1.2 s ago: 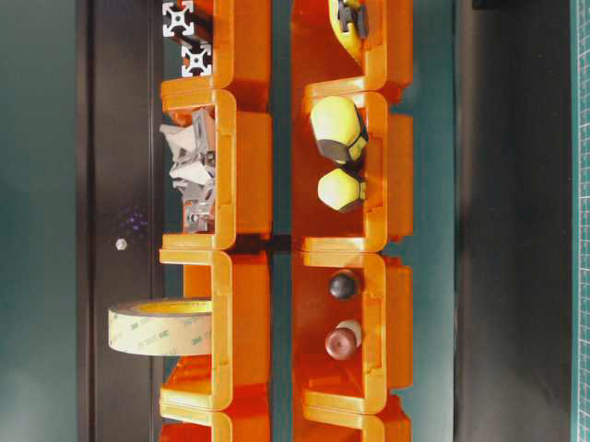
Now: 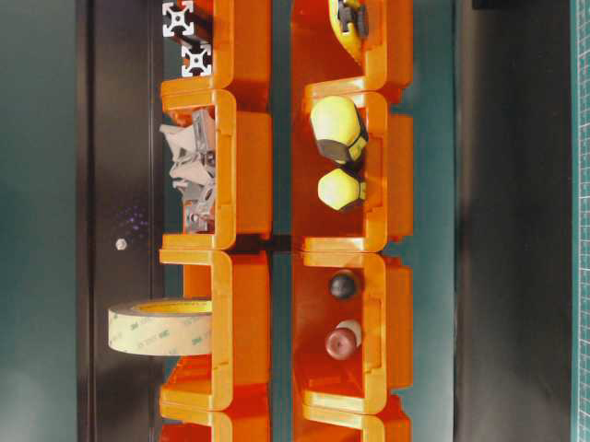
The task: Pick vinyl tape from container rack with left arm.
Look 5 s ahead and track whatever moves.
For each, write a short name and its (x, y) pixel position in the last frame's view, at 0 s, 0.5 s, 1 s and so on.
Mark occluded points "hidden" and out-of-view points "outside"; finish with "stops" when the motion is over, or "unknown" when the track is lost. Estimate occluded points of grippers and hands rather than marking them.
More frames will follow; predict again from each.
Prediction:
red vinyl tape roll: (185, 435) (185, 435) (185, 435) (185, 435) (135, 433) (14, 429) (199, 392) (385, 355) (570, 318) hidden hidden

